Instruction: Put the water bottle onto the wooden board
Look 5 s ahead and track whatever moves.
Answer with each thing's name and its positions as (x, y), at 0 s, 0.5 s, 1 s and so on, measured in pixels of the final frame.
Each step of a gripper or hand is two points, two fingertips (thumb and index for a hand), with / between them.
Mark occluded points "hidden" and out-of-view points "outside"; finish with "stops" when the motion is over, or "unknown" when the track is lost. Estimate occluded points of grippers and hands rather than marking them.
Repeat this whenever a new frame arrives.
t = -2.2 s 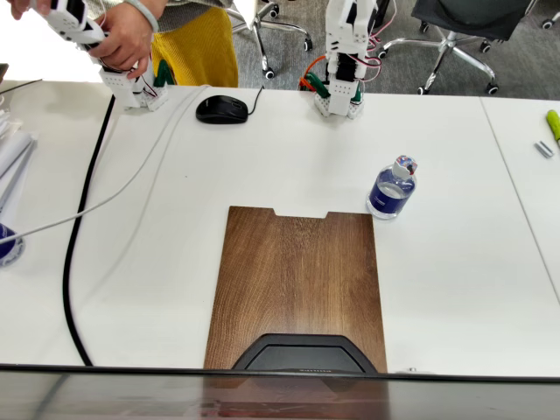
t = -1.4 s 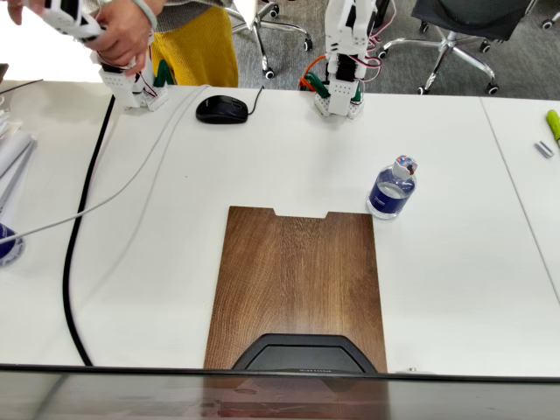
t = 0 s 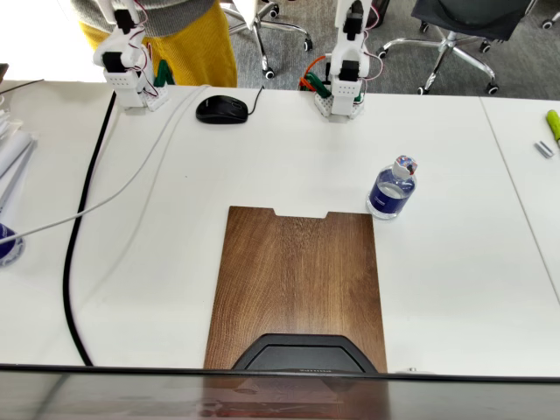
hand on the left: outside outside (70, 23)/(101, 9) (74, 39)/(105, 29) (80, 60)/(110, 54) (86, 81)/(115, 80) (110, 90)/(143, 88) (111, 98)/(142, 98) (100, 97)/(130, 97) (105, 102)/(135, 102) (109, 105)/(143, 104)
hand on the right: outside outside outside outside outside (77, 2)/(119, 48) (88, 24)/(136, 51) (97, 34)/(137, 58) (95, 25)/(130, 48) (108, 18)/(144, 27) (98, 13)/(134, 27)
gripper: outside outside (359, 26)/(359, 26) (359, 26)/(359, 26) (380, 40)/(388, 39) (380, 119)/(391, 119) (402, 133)/(417, 133) (398, 141)/(412, 140) (384, 139)/(403, 138) (381, 141)/(400, 140) (378, 148)/(399, 147)

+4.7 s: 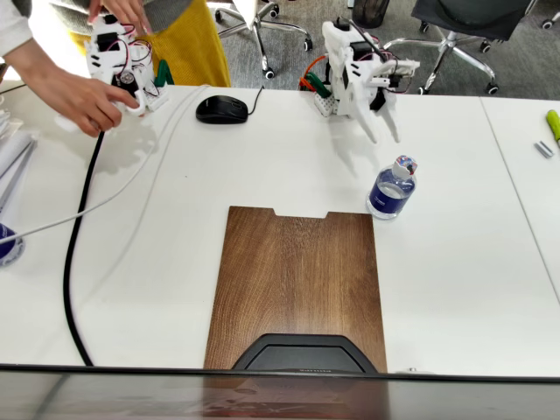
hand on the left: (108, 105)/(137, 106) (110, 104)/(147, 102) (87, 108)/(156, 112) (78, 114)/(162, 118) (84, 120)/(165, 119) (78, 123)/(161, 125) (82, 133)/(163, 138) (91, 140)/(168, 144) (92, 140)/(162, 150) (92, 139)/(150, 153) (93, 138)/(137, 156)
hand on the right: (90, 21)/(141, 34) (103, 7)/(129, 22) (108, 4)/(127, 21) (106, 4)/(125, 21) (99, 4)/(122, 25) (92, 4)/(121, 33) (83, 5)/(124, 42) (66, 5)/(128, 44) stops
gripper: (381, 143)/(401, 142) (381, 151)/(408, 151) (377, 136)/(435, 139) (368, 143)/(430, 144) (375, 149)/(441, 142) (376, 150)/(443, 144) (380, 167)/(449, 161) (391, 179)/(454, 171) (396, 185)/(447, 179) (403, 188)/(424, 186) (405, 187)/(419, 186)

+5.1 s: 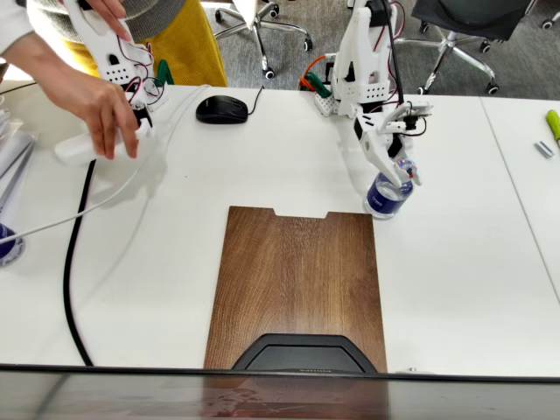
water bottle with blue label: (390, 190) (386, 184) (350, 197) (338, 217) (331, 232) (329, 239) stops
hand on the left: (93, 137)/(134, 157) (36, 121)/(70, 127) (5, 137)/(26, 145) (0, 160)/(22, 167) (0, 179)/(24, 186) (1, 186)/(42, 193) (3, 185)/(69, 193) (1, 179)/(76, 187) (5, 150)/(85, 155) (12, 117)/(100, 118) (19, 90)/(115, 87)
hand on the right: (65, 3)/(129, 39) (75, 3)/(114, 35) (49, 4)/(97, 50) (39, 18)/(95, 70) (38, 29)/(93, 80) (37, 34)/(92, 85) (37, 34)/(91, 85) (34, 25)/(88, 77) (56, 15)/(96, 54) (84, 7)/(108, 28) (109, 2)/(121, 9)
gripper: (406, 186)/(420, 185) (408, 163)/(425, 162) (341, 173)/(359, 176) (330, 202)/(348, 205) (320, 219)/(338, 221) (321, 233)/(339, 235) (315, 230)/(369, 240) (314, 216)/(392, 231) (317, 175)/(396, 189) (332, 132)/(414, 140) (341, 111)/(419, 115)

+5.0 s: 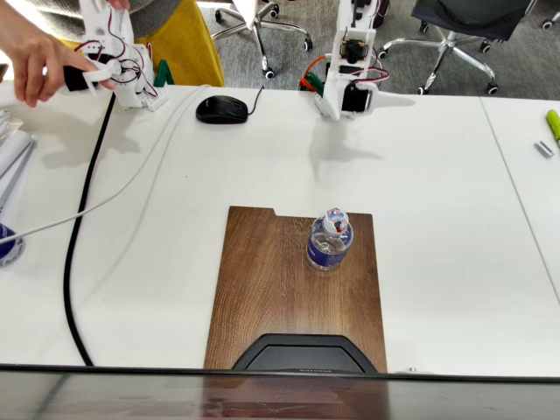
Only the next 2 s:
hand on the left: (19, 90)/(115, 87) (15, 75)/(107, 70) (19, 51)/(99, 43) (23, 33)/(100, 17) (25, 30)/(98, 10)
hand on the right: (109, 2)/(121, 9) (115, 5)/(139, 21) (114, 10)/(149, 36) (111, 11)/(149, 40) (110, 11)/(148, 42)
gripper: (341, 111)/(419, 115) (342, 92)/(422, 95) (341, 54)/(423, 59) (355, 17)/(440, 17) (360, 12)/(444, 10)

